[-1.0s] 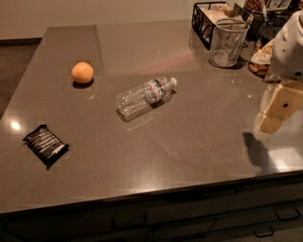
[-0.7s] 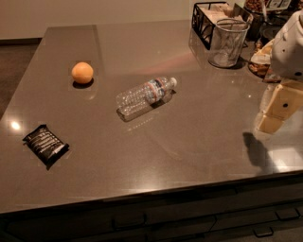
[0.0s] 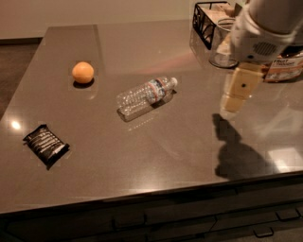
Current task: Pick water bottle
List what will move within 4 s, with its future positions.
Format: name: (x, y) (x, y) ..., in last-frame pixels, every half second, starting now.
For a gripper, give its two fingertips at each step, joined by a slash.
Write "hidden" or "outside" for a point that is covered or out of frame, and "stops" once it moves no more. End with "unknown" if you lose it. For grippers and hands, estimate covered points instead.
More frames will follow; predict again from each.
clear plastic water bottle: (146, 93) (146, 93) (146, 93) (146, 93) (146, 93) (146, 93) (145, 89) (141, 82) (134, 71)
robot gripper: (227, 116)/(228, 90) (197, 110)/(195, 85) (169, 110)/(164, 85) (156, 114)/(149, 90) (149, 115)/(141, 92) (146, 113)/(136, 93) (142, 107)/(134, 90) (137, 97)/(132, 84) (130, 88)/(125, 75)

